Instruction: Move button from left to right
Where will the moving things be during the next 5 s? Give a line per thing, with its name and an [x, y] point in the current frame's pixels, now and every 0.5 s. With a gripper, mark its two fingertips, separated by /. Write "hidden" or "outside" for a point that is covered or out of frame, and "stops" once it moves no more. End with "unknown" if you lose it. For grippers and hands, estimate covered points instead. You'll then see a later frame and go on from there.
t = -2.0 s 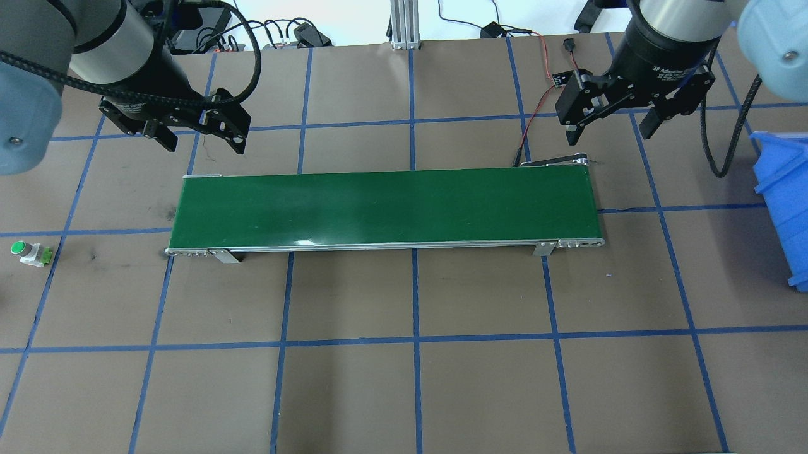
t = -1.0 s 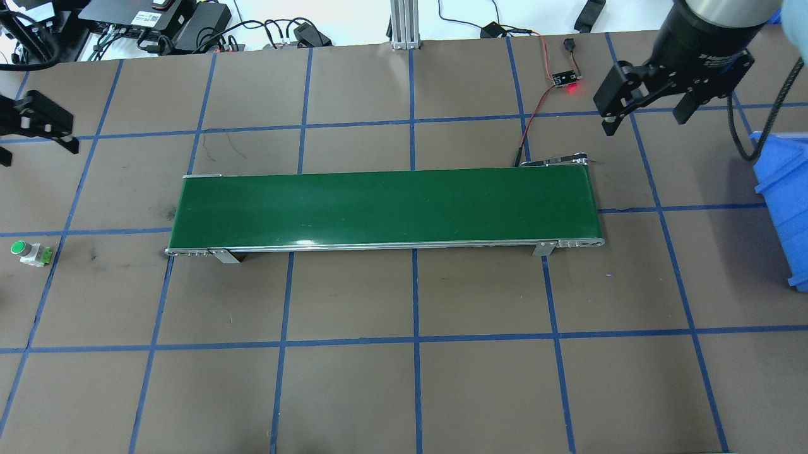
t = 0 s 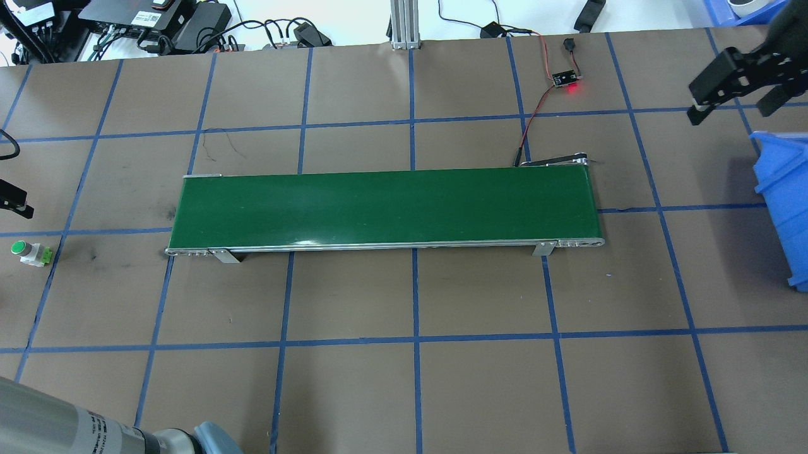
green push button with white base: [33, 253] [33, 253] [33, 253] [32, 253] [11, 240] [50, 185] [134, 163] [168, 183] [178, 200] [203, 200] [230, 199]
robot's left gripper: outside/[30, 214] [0, 239]/[43, 233] [34, 256]/[44, 255] [43, 258]/[43, 258] [21, 244]/[21, 244] [65, 186]/[65, 186] [152, 161]/[152, 161] [179, 187]/[179, 187] [162, 204]/[206, 197] [174, 201]/[221, 195] [182, 197]/[238, 192]
robot's right gripper: [695, 118]/[762, 111] [575, 128]/[646, 125] [613, 118]/[680, 107] [693, 117]/[755, 99] [585, 121]/[650, 114] [529, 128]/[597, 126] [559, 136]/[621, 133] [552, 161]/[602, 153] [543, 176]/[590, 168] [519, 168]/[565, 169] [508, 164]/[553, 171]

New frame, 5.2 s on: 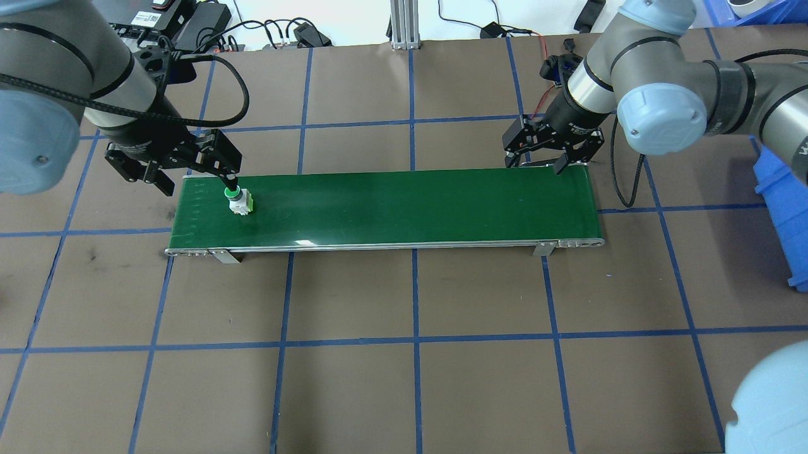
green push button with white base: [239, 199] [267, 198] [294, 197] [322, 196] [349, 195] [374, 195] [399, 194] [423, 193] [448, 193] [474, 192] [500, 192]
robot's left gripper: [174, 191]/[233, 186] [158, 183]/[220, 179] [152, 180]/[215, 176] stops
robot's right gripper: [508, 164]/[554, 171] [509, 164]/[554, 171] [508, 165]/[554, 172] [508, 165]/[554, 172] [508, 165]/[554, 172] [508, 187]/[554, 196] [505, 176]/[551, 184] [507, 160]/[552, 167] [505, 154]/[551, 164] [489, 157]/[535, 172] [484, 174]/[526, 185]

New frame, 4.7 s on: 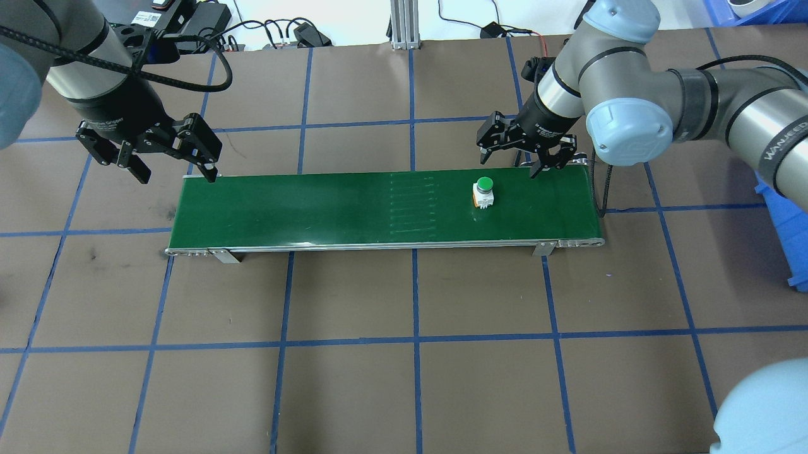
green push button with white base: [484, 192] [509, 192] [536, 179] [577, 155] [693, 126] hidden hidden hidden hidden hidden hidden
robot's right gripper: [483, 161]/[529, 175] [493, 186]/[526, 191] [531, 192]/[531, 192] [569, 151]/[569, 151] [683, 115]/[683, 115] outside outside outside outside outside outside

